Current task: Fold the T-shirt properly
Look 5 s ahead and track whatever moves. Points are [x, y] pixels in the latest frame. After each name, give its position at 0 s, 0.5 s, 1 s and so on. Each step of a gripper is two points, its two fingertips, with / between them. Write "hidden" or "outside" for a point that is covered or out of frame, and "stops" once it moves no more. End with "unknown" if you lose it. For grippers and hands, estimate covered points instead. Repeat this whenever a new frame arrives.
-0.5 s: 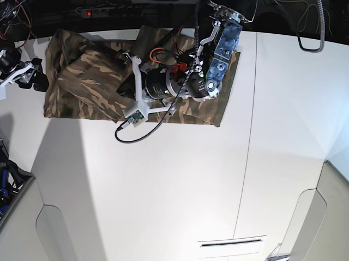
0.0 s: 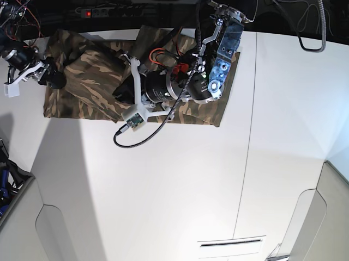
camouflage T-shirt: [140, 79] [113, 83] [87, 86] [92, 90] [104, 93] [109, 94] [109, 94] [109, 94] [115, 95] [135, 101] [153, 107]
robot's left gripper: [113, 96]/[110, 91] [113, 98]/[109, 92] [154, 117]/[149, 113] [156, 89]/[151, 85] [140, 79]/[135, 74] [170, 93]/[164, 90] [147, 80]/[143, 76] [97, 81]/[93, 75] [101, 77]/[97, 72] [148, 86]/[144, 82] [173, 121]/[169, 116]
robot's right gripper: [65, 84]/[53, 81] [71, 81]/[67, 80] [26, 94]/[25, 94] [3, 124]/[2, 124] [75, 124]/[74, 125] [145, 73]/[134, 88] [103, 126]/[103, 126] [64, 145]/[64, 145] [96, 134]/[96, 134] [107, 125]/[107, 125] [118, 100]/[118, 100]

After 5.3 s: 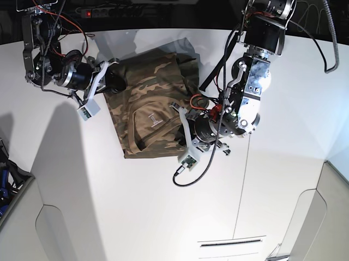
camouflage T-shirt: [157, 105] [157, 107] [157, 109] [160, 110] [164, 110] [168, 110] stops
robot's left gripper: [175, 141]/[170, 137] [183, 113]/[178, 107] [189, 105]/[184, 101] [190, 115]/[185, 110] [208, 117]/[203, 113] [236, 104]/[231, 101] [246, 102]/[241, 99] [271, 53]/[265, 50] outside outside outside
robot's right gripper: [123, 89]/[123, 89] [97, 109]/[97, 109] [112, 109]/[112, 109] [116, 106]/[116, 106] [95, 124]/[95, 124] [124, 113]/[124, 113] [127, 110]/[127, 110] [103, 75]/[103, 75] [88, 1]/[88, 1] outside outside

